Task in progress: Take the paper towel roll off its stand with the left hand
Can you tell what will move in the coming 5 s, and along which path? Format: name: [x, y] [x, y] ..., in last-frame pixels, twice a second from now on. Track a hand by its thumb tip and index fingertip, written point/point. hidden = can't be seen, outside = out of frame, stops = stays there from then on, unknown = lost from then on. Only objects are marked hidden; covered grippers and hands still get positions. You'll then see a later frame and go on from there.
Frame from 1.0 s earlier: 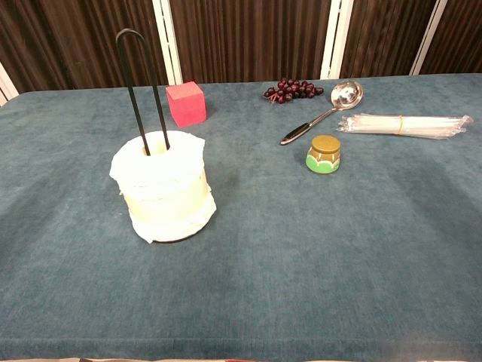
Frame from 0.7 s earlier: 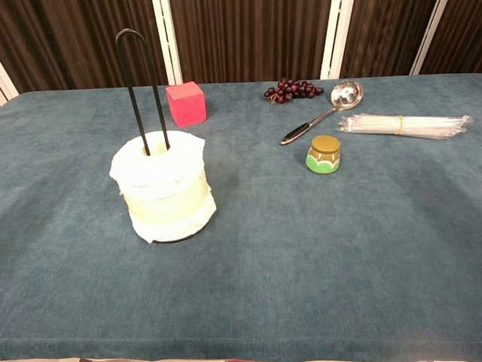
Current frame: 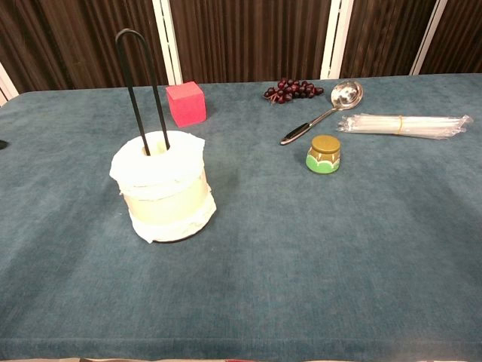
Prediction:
white paper towel roll: [163, 186] [163, 186] [169, 183] [184, 176] [200, 178] [200, 180] [176, 146] [138, 32] [58, 16] [14, 64] [9, 184]
black wire towel stand: [157, 149] [157, 149] [163, 148] [179, 144] [195, 146] [197, 146] [180, 143] [173, 143] stops
left robot hand: [0, 219]/[8, 144] [81, 239]/[99, 167] [114, 229]/[127, 156] [154, 198]/[154, 134] [182, 195]/[175, 136] [179, 183]/[172, 140] [152, 147]/[143, 103] [89, 1]/[83, 0] outside outside outside

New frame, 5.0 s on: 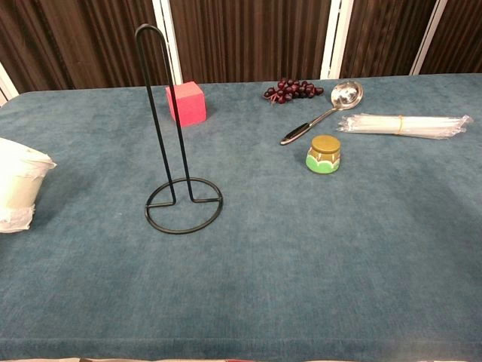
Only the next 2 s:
white paper towel roll: [9, 184] [11, 178] [31, 167] stops

